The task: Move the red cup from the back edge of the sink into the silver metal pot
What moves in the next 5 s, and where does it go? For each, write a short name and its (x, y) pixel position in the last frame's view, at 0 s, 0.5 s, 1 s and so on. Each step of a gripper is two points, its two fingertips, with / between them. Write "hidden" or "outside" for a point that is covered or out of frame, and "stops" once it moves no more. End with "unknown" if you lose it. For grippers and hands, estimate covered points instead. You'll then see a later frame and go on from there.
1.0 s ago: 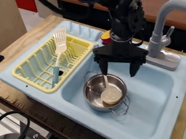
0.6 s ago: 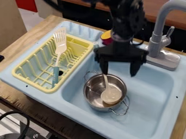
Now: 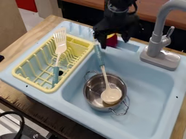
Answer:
red cup with yellow top: (109, 39) (109, 39) (109, 39) (109, 39) (109, 39) (110, 39) (109, 40) (107, 40) (105, 49) (103, 70) (109, 82)
black robot gripper: (103, 48)/(126, 42) (104, 43)/(121, 33) (102, 41)/(118, 31) (101, 43)/(116, 31) (102, 45)/(116, 33) (103, 47)/(116, 35) (102, 47)/(115, 36) (99, 47)/(114, 37) (95, 56)/(112, 47) (92, 76)/(112, 67) (97, 84)/(118, 76)

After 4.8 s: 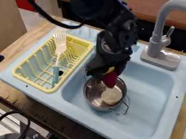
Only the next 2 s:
red cup with yellow top: (109, 77) (110, 89) (114, 91) stops
black robot gripper: (97, 82)/(118, 74) (97, 86)/(119, 78) (95, 84)/(117, 76) (95, 83)/(119, 79) (95, 83)/(121, 83)

